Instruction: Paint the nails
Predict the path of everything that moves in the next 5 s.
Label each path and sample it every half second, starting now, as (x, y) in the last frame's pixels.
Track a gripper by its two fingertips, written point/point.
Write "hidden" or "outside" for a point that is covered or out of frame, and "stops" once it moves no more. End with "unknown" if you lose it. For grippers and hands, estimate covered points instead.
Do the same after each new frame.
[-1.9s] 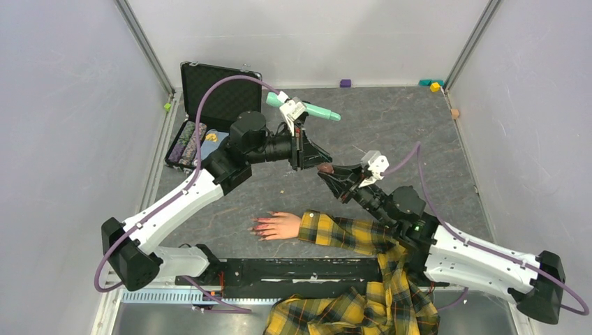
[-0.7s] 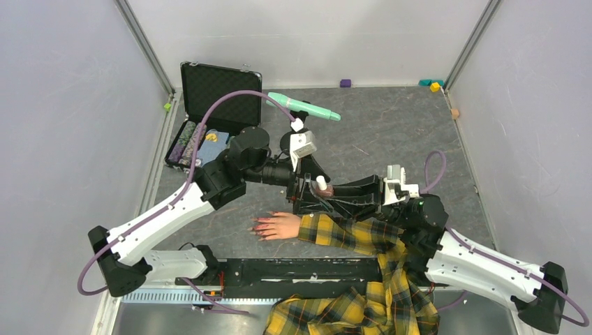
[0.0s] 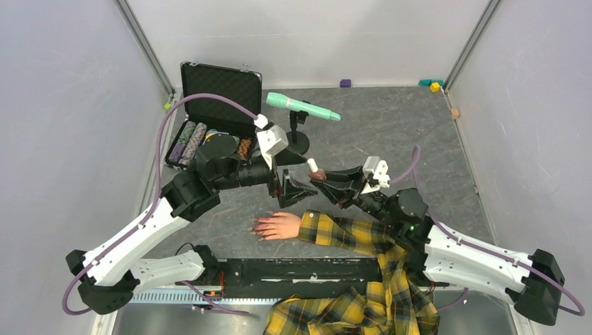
nail polish bottle with white cap: (315, 171) (313, 164) (310, 163) (311, 163) (310, 169) (309, 179) (309, 179) (309, 169) (305, 164) stops
robot's left gripper: (307, 160)/(317, 188) (297, 145)/(313, 155) (306, 151)/(315, 155) (312, 154)/(312, 154) (316, 155)/(316, 156) (313, 176)/(313, 177) (309, 160)/(311, 185) (297, 145)/(302, 169) (293, 137)/(306, 152) (295, 146)/(306, 154) (302, 151)/(307, 155)
robot's right gripper: (312, 177)/(315, 172) (310, 169)/(314, 165) (306, 168)/(311, 164) (307, 169)/(311, 165) (308, 171)/(311, 166) (303, 191)/(303, 185) (306, 190)/(306, 184) (306, 176)/(308, 170) (302, 171)/(306, 167) stops

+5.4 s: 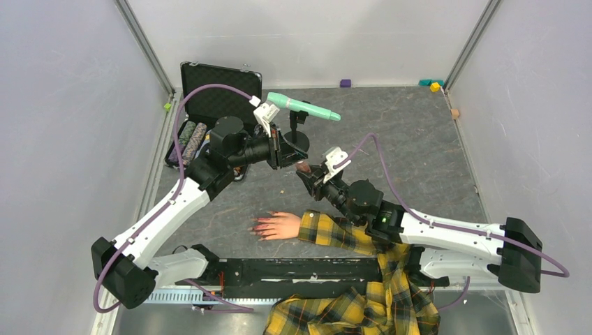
nail polish bottle with white cap: (302, 165) (304, 170) (304, 184) (303, 185) (306, 174) (300, 169) (301, 168) (302, 168) (302, 169) (300, 177) (299, 186)
robot's left gripper: (306, 154)/(307, 155) (311, 158)/(312, 160) (311, 176)/(311, 179) (312, 182)/(308, 197) (298, 154)/(304, 181) (296, 146)/(309, 165) (298, 152)/(306, 160) (304, 157)/(307, 160) (306, 159)/(308, 161) (309, 168)/(309, 171) (308, 182)/(308, 186)
robot's right gripper: (299, 169)/(304, 165) (303, 173)/(307, 168) (299, 191)/(300, 185) (297, 198)/(296, 191) (303, 180)/(305, 174) (296, 175)/(300, 170) (296, 173)/(301, 169) (298, 171)/(303, 167) (299, 171)/(304, 167) (297, 180)/(301, 175) (293, 195)/(295, 188)

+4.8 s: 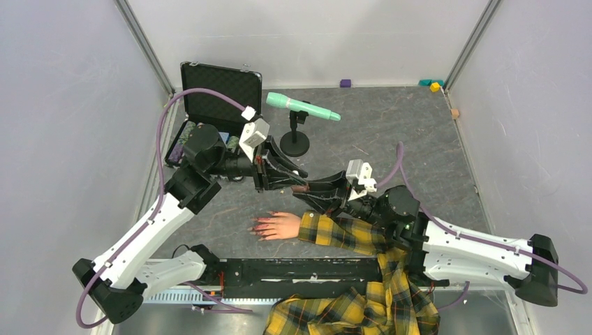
nail polish bottle with white cap: (299, 183) (298, 194) (297, 194) (300, 181) (303, 169) (304, 166) (303, 170) (302, 174) (300, 182) (297, 192) (299, 180)
robot's left gripper: (308, 178)/(308, 182) (309, 192)/(307, 196) (312, 179)/(305, 209) (294, 163)/(297, 194) (294, 147)/(307, 164) (302, 152)/(309, 157) (308, 154)/(308, 154) (309, 161)/(309, 162) (302, 191)/(302, 192) (309, 180)/(297, 211) (296, 162)/(294, 194)
robot's right gripper: (294, 191)/(296, 184) (292, 202)/(293, 195) (292, 201)/(293, 194) (295, 190)/(297, 184) (301, 172)/(306, 167) (301, 169)/(306, 165) (302, 169)/(306, 165) (300, 176)/(303, 170) (290, 203)/(290, 196) (291, 201)/(291, 194) (294, 187)/(296, 181)

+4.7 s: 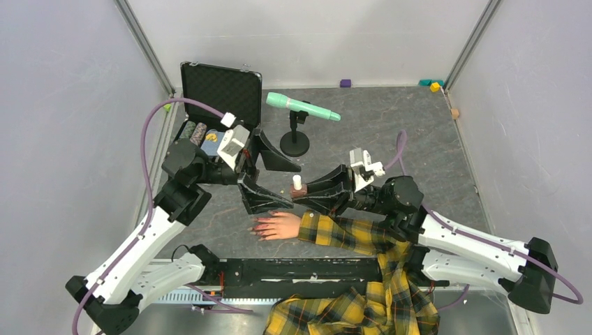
nail polish bottle with white cap: (298, 189) (301, 170) (309, 161) (305, 161) (303, 162) (306, 165) (299, 187) (299, 191) (299, 183) (299, 171) (300, 167)
robot's left gripper: (301, 169)/(295, 201) (295, 150)/(299, 177) (300, 148)/(310, 157) (304, 151)/(309, 155) (307, 153)/(308, 153) (311, 157)/(312, 159) (305, 181)/(304, 183) (310, 178)/(299, 207) (295, 160)/(295, 190) (295, 149)/(306, 164) (304, 158)/(305, 158)
robot's right gripper: (293, 196)/(294, 189) (297, 177)/(300, 172) (305, 168)/(310, 164) (300, 167)/(305, 164) (299, 168)/(304, 164) (301, 173)/(305, 168) (294, 193)/(295, 187) (292, 201)/(292, 194) (296, 191)/(297, 184) (294, 177)/(298, 172) (296, 173)/(299, 168)

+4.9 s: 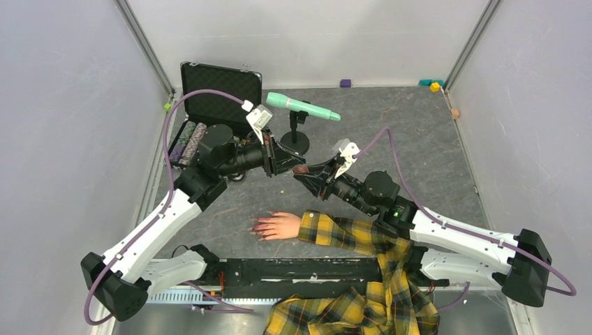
nail polish bottle with white cap: (300, 167) (300, 171) (296, 189) (296, 188) (295, 186) (295, 187) (294, 188) (288, 172) (280, 171) (275, 183) (274, 185)
robot's left gripper: (304, 157)/(305, 159) (306, 164)/(306, 165) (302, 185)/(301, 188) (303, 177)/(294, 208) (299, 172)/(298, 188) (299, 178)/(299, 180) (299, 179)/(299, 180) (295, 162)/(295, 163) (280, 155)/(281, 155) (275, 170)/(276, 170) (273, 175)/(274, 175)
robot's right gripper: (296, 173)/(299, 168) (295, 178)/(298, 173) (292, 197)/(292, 190) (292, 197)/(292, 190) (291, 194)/(292, 188) (290, 194)/(291, 188) (290, 196)/(292, 184) (298, 196)/(309, 166) (329, 171)/(353, 156) (351, 175)/(378, 167) (356, 179)/(383, 173)

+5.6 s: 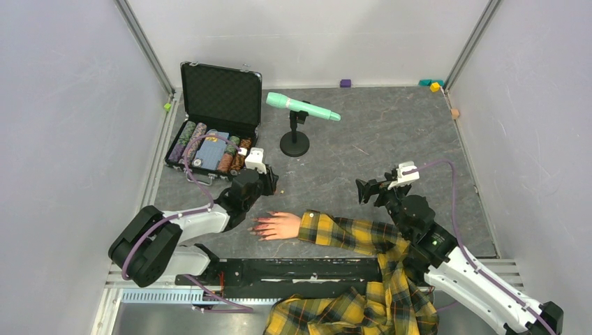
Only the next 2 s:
robot's left gripper: (270, 174)/(277, 175) (261, 174)/(284, 176) (254, 147)/(279, 147) (208, 149)/(238, 147) (189, 173)/(219, 169)
robot's right gripper: (357, 179)/(384, 173) (359, 180)/(385, 174) (370, 182)/(396, 178) (397, 168)/(425, 170) (410, 168)/(440, 174)

